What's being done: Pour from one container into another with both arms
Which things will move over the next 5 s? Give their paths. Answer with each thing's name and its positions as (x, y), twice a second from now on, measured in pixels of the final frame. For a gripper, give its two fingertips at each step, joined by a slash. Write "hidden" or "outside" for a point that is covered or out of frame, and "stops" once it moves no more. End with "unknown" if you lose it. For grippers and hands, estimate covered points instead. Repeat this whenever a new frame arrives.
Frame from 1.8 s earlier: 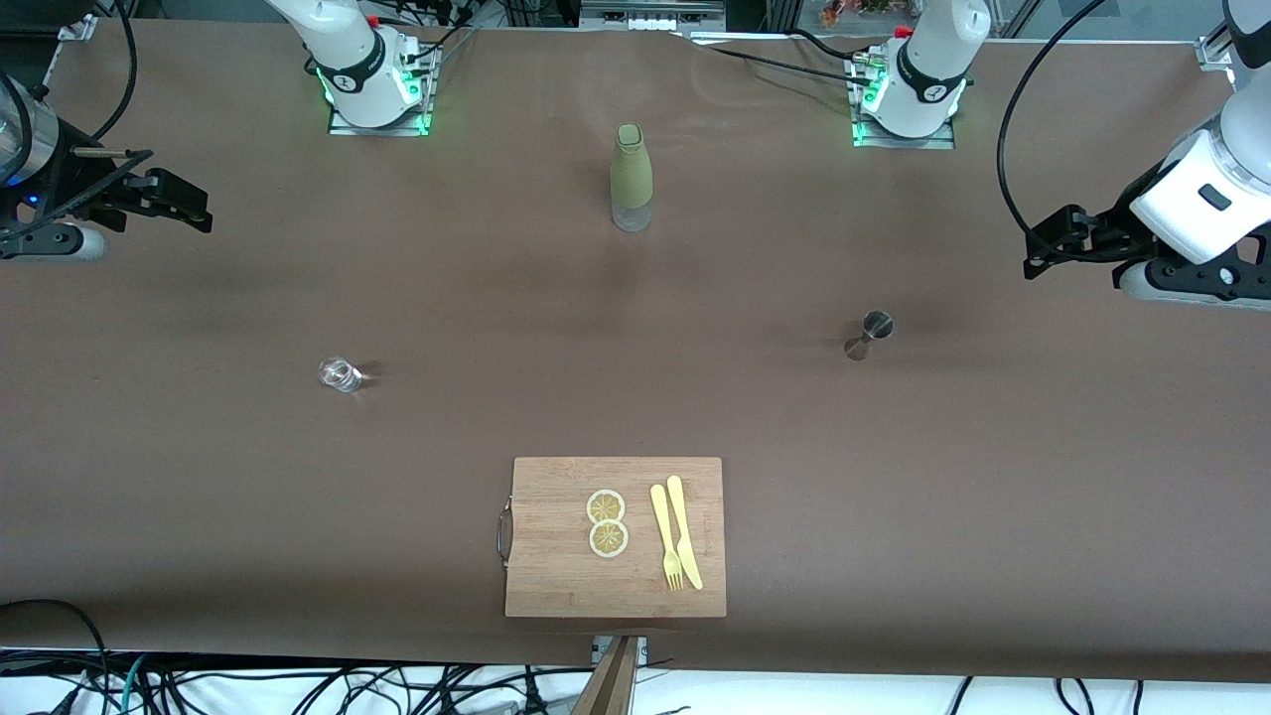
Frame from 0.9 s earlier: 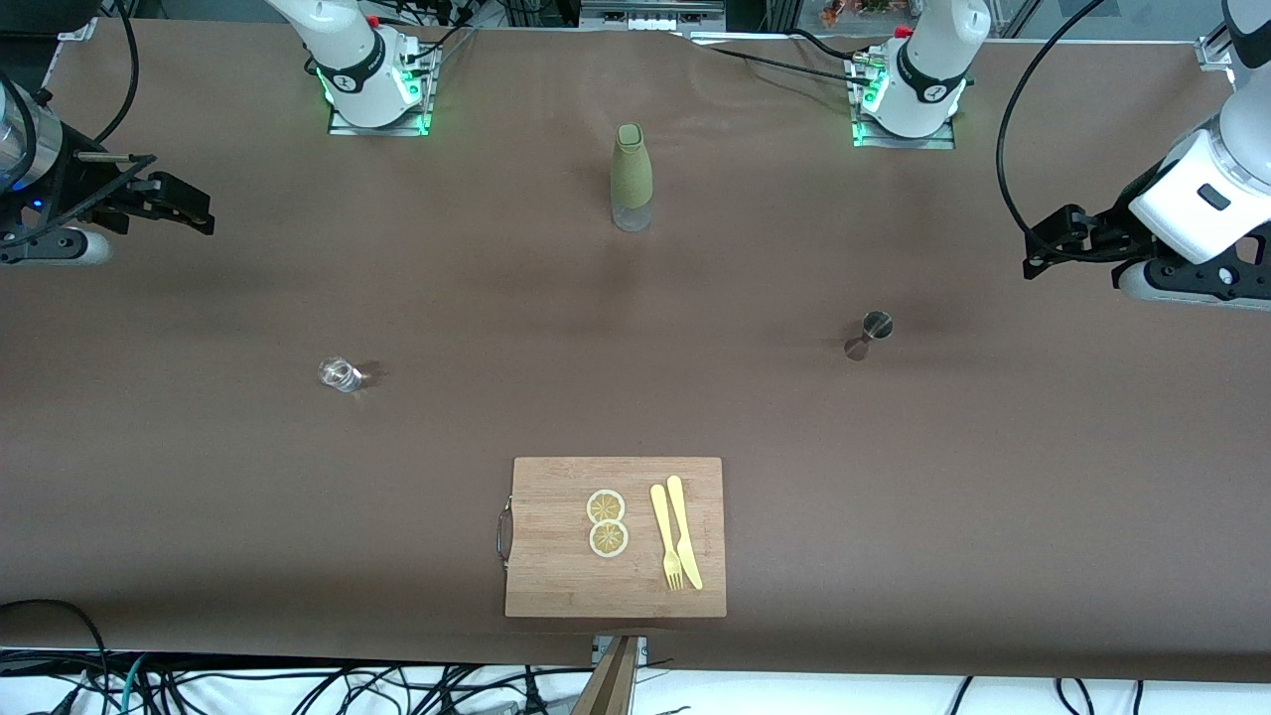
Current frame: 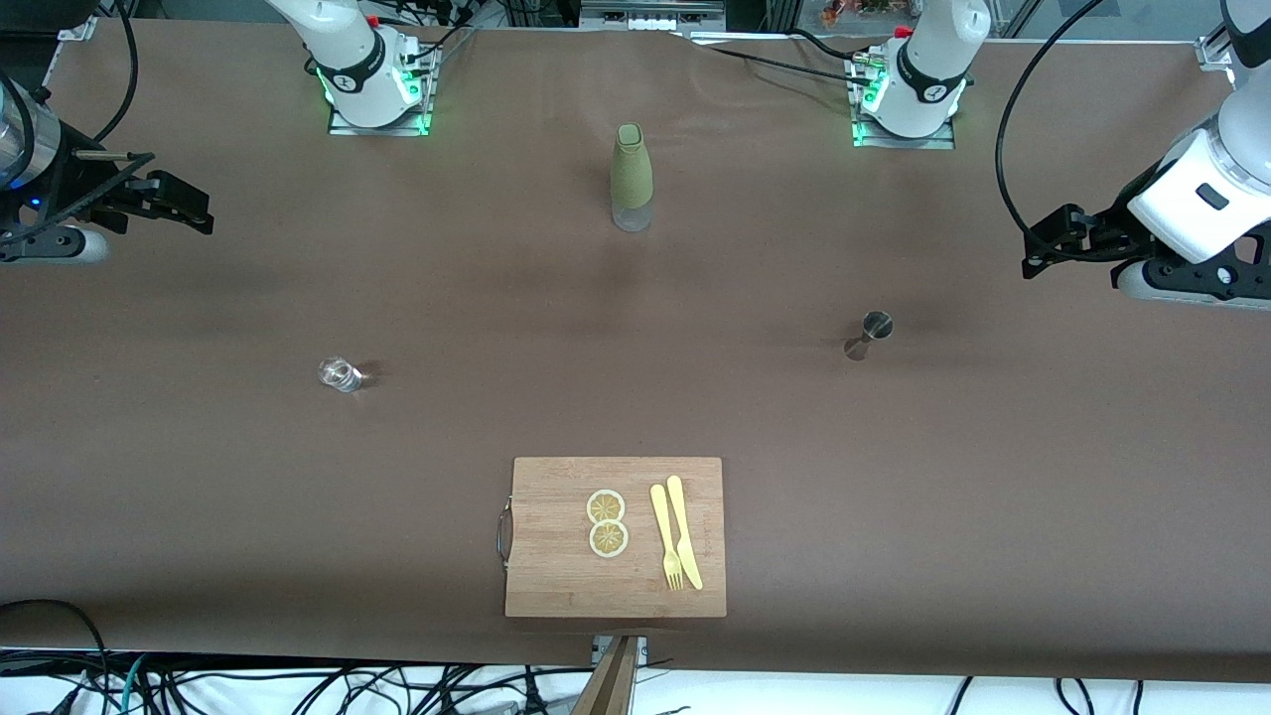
robot's left gripper: (1027, 270)/(1108, 278) (1028, 270)/(1110, 278) (1027, 270)/(1108, 280) (1019, 260)/(1089, 298) (1026, 258)/(1065, 315) (1002, 261)/(1009, 322) (959, 272)/(955, 328) (907, 292)/(908, 342) (875, 304)/(879, 354) (866, 307)/(871, 357) (861, 307)/(864, 356)
robot's right gripper: (128, 227)/(207, 227) (134, 223)/(212, 221) (131, 249)/(203, 226) (156, 280)/(209, 242) (192, 325)/(224, 275) (247, 366)/(266, 314) (292, 385)/(307, 334) (310, 394)/(326, 345) (331, 396)/(345, 347) (339, 403)/(353, 356) (350, 402)/(363, 359)

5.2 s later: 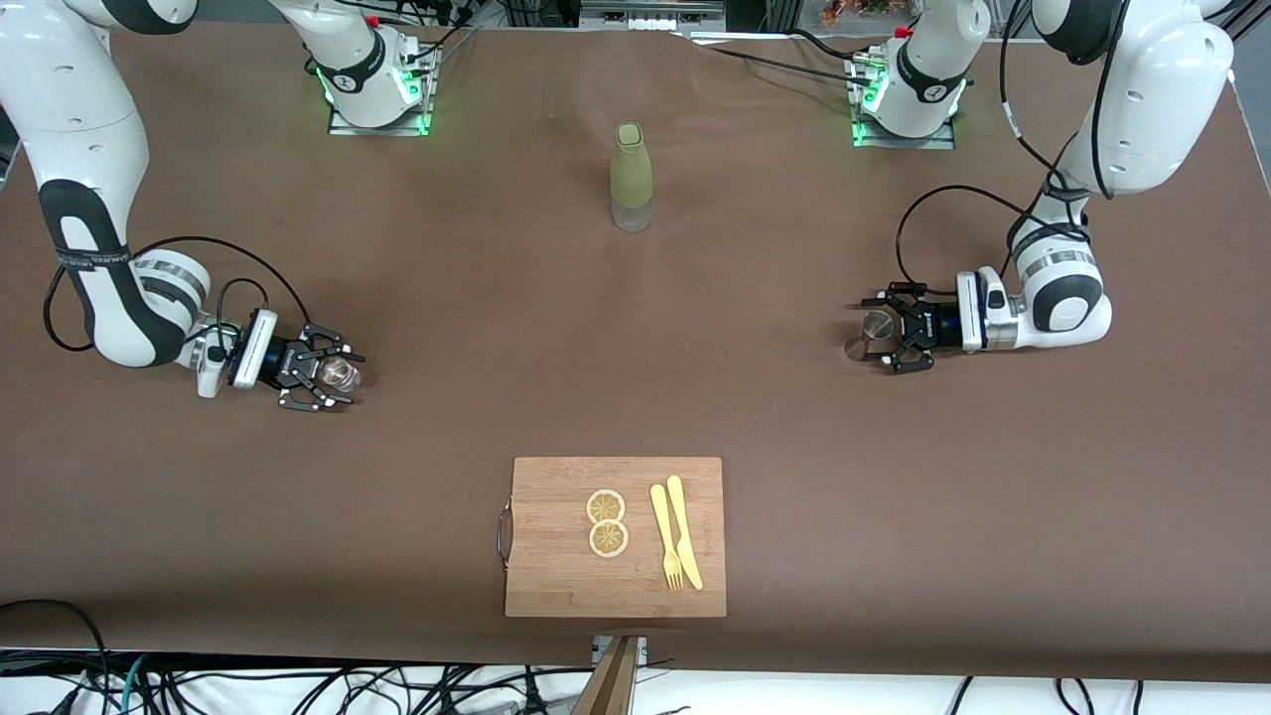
small clear glass cup: (342, 373) (341, 373) (340, 373) (337, 377) (326, 391) (319, 403) (334, 402) (380, 381) (418, 358) (452, 337) (486, 316)
metal jigger: (868, 336) (868, 336) (868, 336) (867, 334) (863, 328) (837, 322) (779, 319) (726, 317) (684, 313) (652, 308) (627, 305)
robot's left gripper: (861, 307)/(864, 356) (859, 306)/(862, 354) (857, 305)/(859, 348) (856, 307)/(858, 345) (853, 320)/(854, 334) (834, 320)/(834, 331) (767, 317)/(766, 328) (715, 317)/(714, 329) (675, 312)/(674, 323) (640, 304)/(640, 316) (614, 298)/(614, 310)
robot's right gripper: (352, 400)/(364, 361) (361, 398)/(370, 370) (367, 391)/(372, 376) (373, 390)/(376, 380) (363, 405)/(366, 397) (359, 422)/(363, 413) (366, 432)/(372, 423) (416, 402)/(420, 393) (456, 378)/(459, 369) (490, 358)/(494, 348) (527, 333)/(530, 323)

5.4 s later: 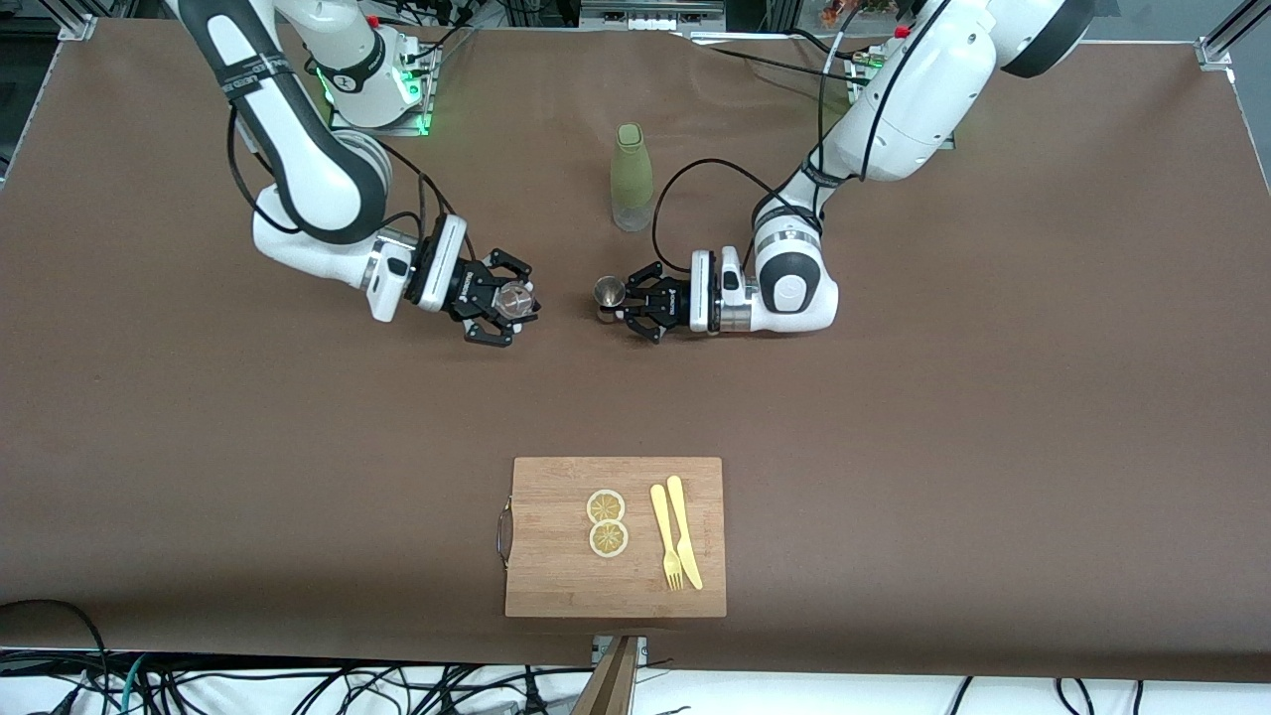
small clear glass cup: (512, 300) (523, 291) (531, 285) (537, 280) (546, 277) (547, 277) (546, 278) (551, 278) (554, 280) (550, 281) (538, 281)
metal jigger: (608, 302) (595, 303) (584, 304) (582, 304) stops
robot's left gripper: (600, 298)/(600, 309) (589, 301)/(589, 312) (578, 304)/(578, 315) (575, 303)/(575, 315) stops
robot's right gripper: (545, 321)/(547, 311) (551, 310)/(553, 300) (559, 305)/(561, 295) (563, 303)/(566, 293) stops

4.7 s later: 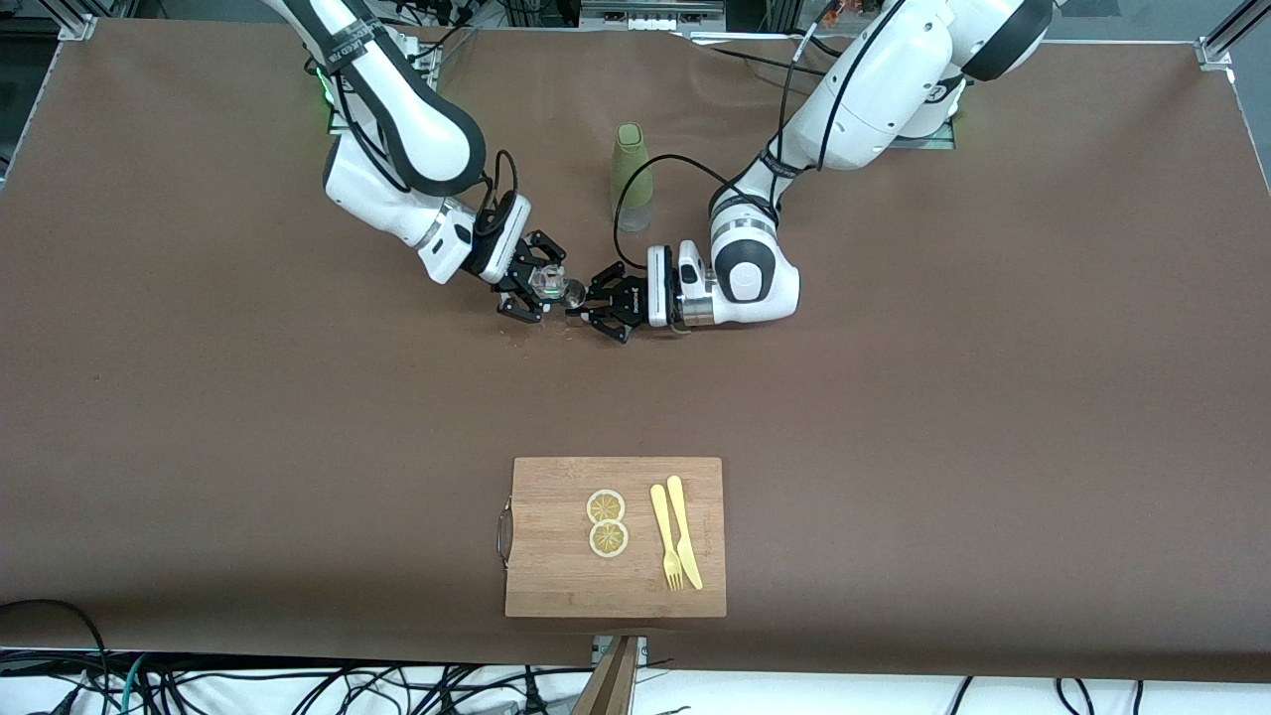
small clear glass cup: (548, 282) (532, 280) (500, 290) (448, 315) (400, 338) (360, 354) (322, 355) stops
metal jigger: (574, 302) (572, 302) (572, 305) (587, 316) (624, 324) (686, 329) (769, 324) (849, 322) (913, 319) (941, 315) (947, 310)
robot's left gripper: (566, 302)/(566, 313) (566, 302)/(566, 313) (566, 303)/(566, 314) (574, 314)/(574, 326) (612, 327)/(612, 338) (676, 328)/(674, 338) (764, 321)/(761, 331) (839, 319)/(836, 329) (903, 317)/(901, 328) (936, 313)/(936, 324) (935, 309)/(934, 320)
robot's right gripper: (568, 305)/(572, 296) (562, 299)/(565, 289) (534, 306)/(537, 295) (489, 328)/(492, 318) (431, 357)/(434, 346) (400, 369)/(403, 359) (359, 368)/(361, 357) (354, 367)/(356, 357) (358, 369)/(360, 358) (356, 372)/(360, 352) (343, 382)/(351, 333)

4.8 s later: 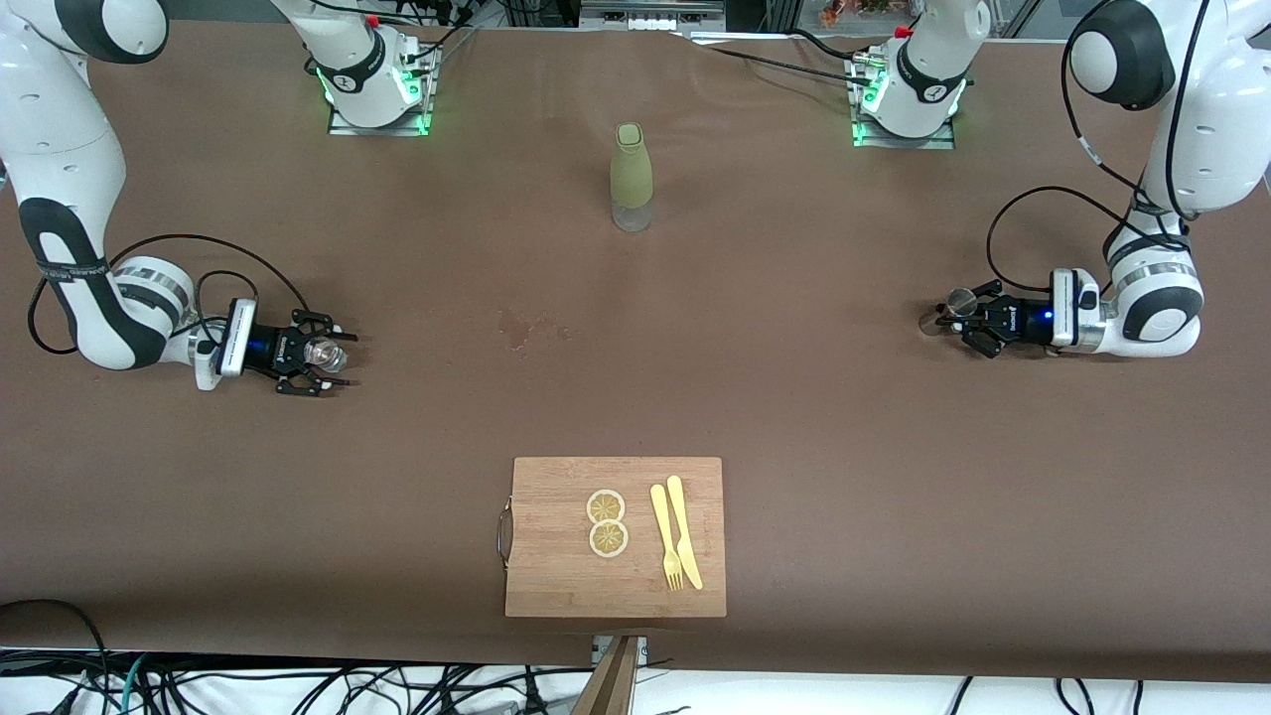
robot's left gripper: (937, 310)/(936, 321) (935, 306)/(934, 325) (964, 308)/(959, 356) (1000, 315)/(990, 369) (999, 316)/(994, 374) (966, 303)/(981, 357) (993, 319)/(1022, 376) (1024, 313)/(1083, 344) (1018, 272)/(1086, 278) (1028, 272)/(1109, 276) (1004, 267)/(1084, 273)
robot's right gripper: (350, 380)/(357, 341) (329, 379)/(337, 331) (269, 370)/(279, 320) (228, 359)/(240, 307) (220, 357)/(235, 306) (219, 348)/(242, 304) (206, 331)/(245, 300) (187, 312)/(248, 298) (167, 277)/(241, 281) (120, 266)/(195, 274) (115, 266)/(191, 275)

